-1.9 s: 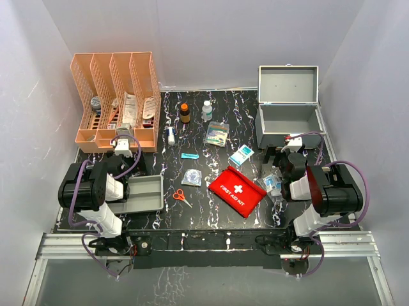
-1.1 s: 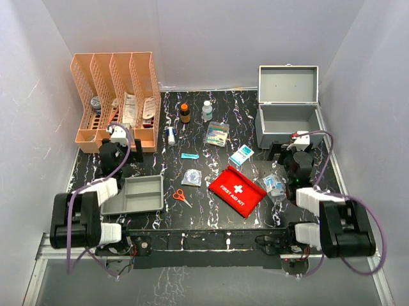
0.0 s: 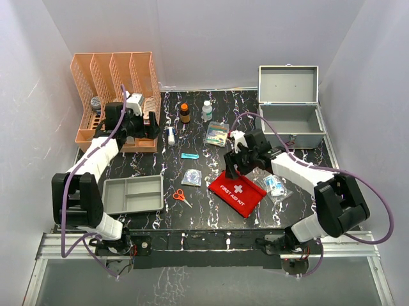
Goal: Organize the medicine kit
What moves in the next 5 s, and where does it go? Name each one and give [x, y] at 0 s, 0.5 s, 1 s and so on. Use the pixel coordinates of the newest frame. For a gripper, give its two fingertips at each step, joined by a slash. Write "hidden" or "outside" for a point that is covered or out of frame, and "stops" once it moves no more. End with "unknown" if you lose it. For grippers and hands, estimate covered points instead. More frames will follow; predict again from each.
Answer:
red first aid kit pouch: [238, 191] [238, 191] [233, 199] [230, 181] [226, 162] [220, 144] [218, 142] [214, 139] [213, 133] [197, 101] [192, 82]
robot's left gripper: [142, 127]/[161, 130] [145, 128]/[163, 131] [146, 130]/[164, 133] [146, 124]/[164, 125] [156, 124]/[170, 121] [175, 128]/[186, 133] [184, 122]/[194, 129] [196, 126]/[202, 134] [203, 129]/[204, 129] [188, 102]/[188, 102] [181, 71]/[182, 71]
robot's right gripper: [226, 176]/[237, 170] [227, 182]/[236, 177] [230, 186]/[231, 185] [222, 171]/[223, 170] [220, 154]/[220, 153] [215, 136]/[216, 135] [214, 134]/[215, 133] [210, 131]/[211, 130] [209, 124]/[210, 123] [223, 97]/[239, 93] [205, 97]/[219, 100]

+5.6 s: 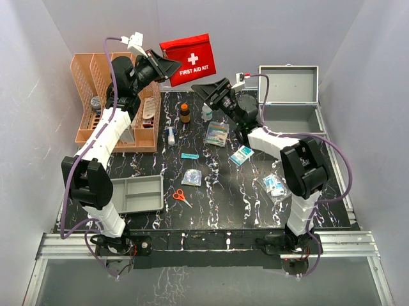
red first aid kit pouch: [189, 60] [189, 61] [191, 65] [194, 74] [188, 89] [188, 96] [188, 98] [188, 98] [186, 89] [180, 84] [173, 81]
robot's left gripper: [180, 62]/[181, 62] [181, 63]/[181, 63] [179, 72]/[189, 69] [161, 72]/[171, 72] [162, 83]/[168, 84] [169, 88]/[171, 91] [176, 93]/[177, 94] [178, 100]/[178, 100] [176, 92]/[176, 92] [180, 63]/[181, 63] [172, 85]/[173, 85]
robot's right gripper: [193, 85]/[199, 92] [196, 70]/[196, 76] [195, 73]/[195, 73] [207, 79]/[207, 79] [199, 92]/[199, 92] [199, 98]/[199, 98] [199, 99]/[199, 98] [200, 98]/[200, 98] [201, 104]/[203, 103] [202, 105]/[208, 103] [198, 82]/[208, 81]

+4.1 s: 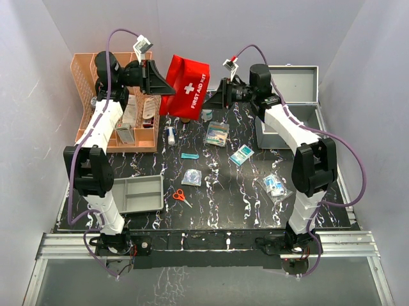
red first aid kit pouch: [185, 87] [179, 84] [172, 80] [168, 78] [170, 78] [171, 79] [176, 78] [176, 76] [168, 85] [170, 99] [171, 100]
robot's left gripper: [176, 91]/[176, 91] [181, 65]/[181, 65] [170, 84]/[171, 85] [166, 80]/[166, 80] [166, 82]/[167, 82] [169, 82]/[170, 82] [163, 79]/[163, 79] [157, 82]/[158, 82] [157, 77]/[158, 78] [161, 94]/[162, 94] [162, 95]/[163, 96]
robot's right gripper: [201, 106]/[204, 104] [203, 104]/[209, 101] [194, 85]/[205, 84] [185, 86]/[196, 87] [178, 74]/[190, 76] [173, 80]/[180, 82] [184, 83]/[185, 84] [193, 81]/[194, 81] [188, 84]/[200, 86] [201, 111]/[225, 109] [216, 124]/[237, 127]

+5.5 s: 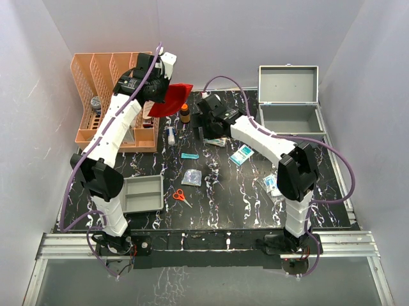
clear packet of bandages: [217, 133] [217, 133] [217, 133] [217, 133] [217, 135] [219, 138] [220, 141] [222, 143] [213, 133] [188, 99] [174, 97]
robot's right gripper: [199, 138]/[219, 136] [207, 126]/[221, 127] [208, 130]/[217, 132] [210, 134]/[219, 135] [215, 135]/[216, 135] [209, 137]/[221, 139] [211, 139]/[222, 140] [218, 144]/[220, 144] [210, 130]/[211, 130] [186, 92]/[187, 92] [172, 91]/[173, 92]

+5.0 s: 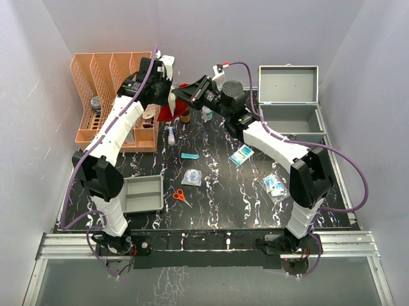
red first aid kit pouch: [175, 101] [176, 101] [177, 100] [178, 101] [177, 100] [177, 101] [179, 102] [176, 106] [163, 111] [157, 113] [153, 114]
clear packet of bandages: [173, 97] [174, 100] [179, 104] [177, 104] [177, 104] [178, 105] [177, 109] [175, 111] [163, 115] [157, 118] [153, 121]
robot's left gripper: [168, 100]/[169, 100] [169, 100]/[169, 100] [170, 99]/[170, 99] [172, 101]/[172, 101] [173, 101]/[174, 101] [174, 101]/[174, 101] [174, 101]/[175, 101] [172, 104]/[172, 104] [160, 111]/[160, 111] [149, 114]/[149, 114] [145, 116]/[146, 116]
robot's right gripper: [172, 91]/[173, 92] [172, 97]/[173, 98] [178, 100]/[178, 101] [177, 98]/[177, 98] [177, 93]/[178, 93] [172, 92]/[177, 97] [183, 102]/[190, 107] [198, 140]/[209, 139] [187, 180]/[197, 174] [179, 187]/[184, 181] [175, 192]/[180, 187]

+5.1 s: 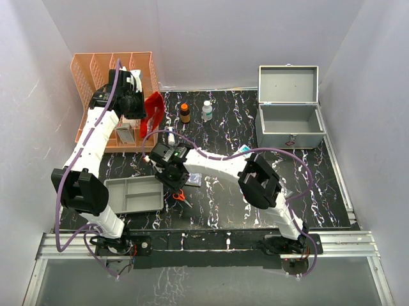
orange-handled scissors: [181, 197] [181, 197] [181, 197] [181, 197] [182, 197] [183, 197] [185, 196] [185, 196] [189, 196] [195, 199] [194, 192]
robot's right gripper: [176, 193]/[180, 188] [176, 196]/[180, 191] [175, 197]/[179, 192] [176, 197]/[179, 193] [176, 196]/[179, 193] [178, 194]/[180, 192] [184, 194]/[186, 191] [184, 194]/[187, 192] [185, 193]/[186, 192] [191, 195]/[192, 194] [187, 171]/[188, 170]

